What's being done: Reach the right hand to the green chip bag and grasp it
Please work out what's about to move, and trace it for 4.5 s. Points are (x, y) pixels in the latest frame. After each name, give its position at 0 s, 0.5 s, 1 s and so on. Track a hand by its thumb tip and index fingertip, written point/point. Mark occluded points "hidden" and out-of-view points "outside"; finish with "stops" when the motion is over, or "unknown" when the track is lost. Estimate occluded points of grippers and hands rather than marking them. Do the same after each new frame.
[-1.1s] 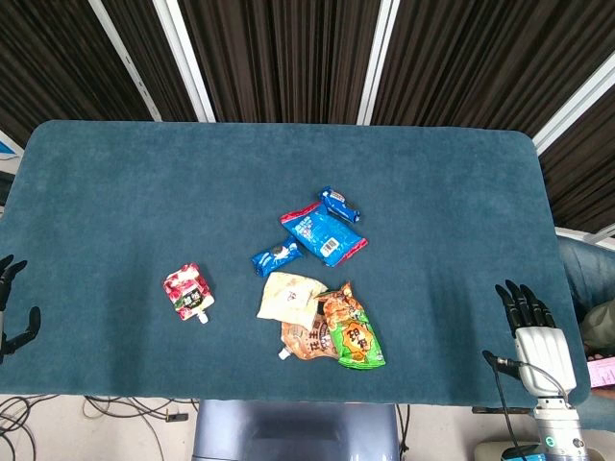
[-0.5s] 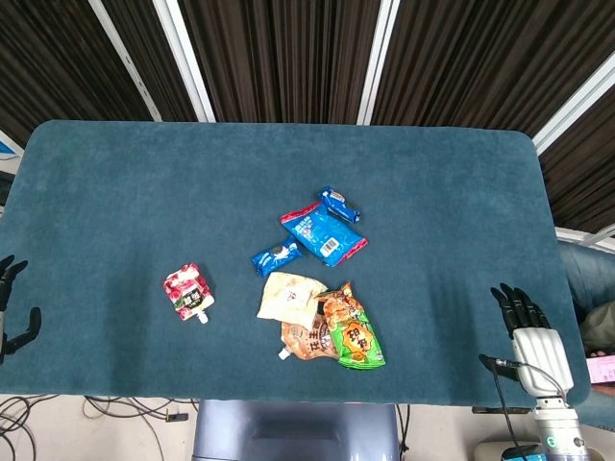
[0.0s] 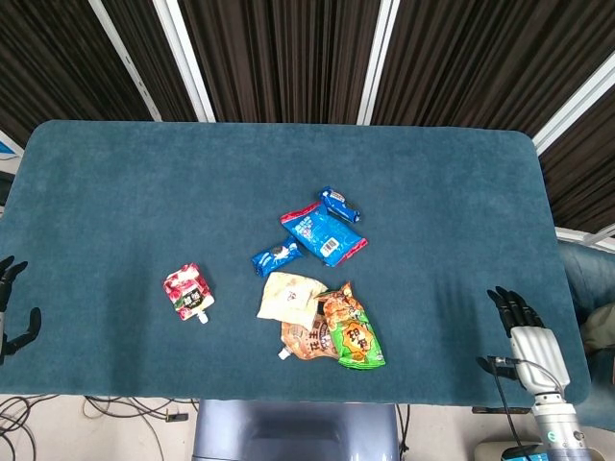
green and orange chip bag: (352, 328) (352, 328) (352, 328) (350, 328) (348, 327) (343, 326) (343, 326) (345, 325) (359, 307) (384, 281)
right robot hand: (477, 358)/(487, 290) (457, 371)/(458, 302) (414, 372)/(405, 304) (381, 365)/(367, 299) (358, 360)/(342, 297) (347, 356)/(328, 294) (347, 356)/(331, 303) (341, 346)/(334, 306) (353, 315)/(359, 288) (377, 287)/(389, 263)

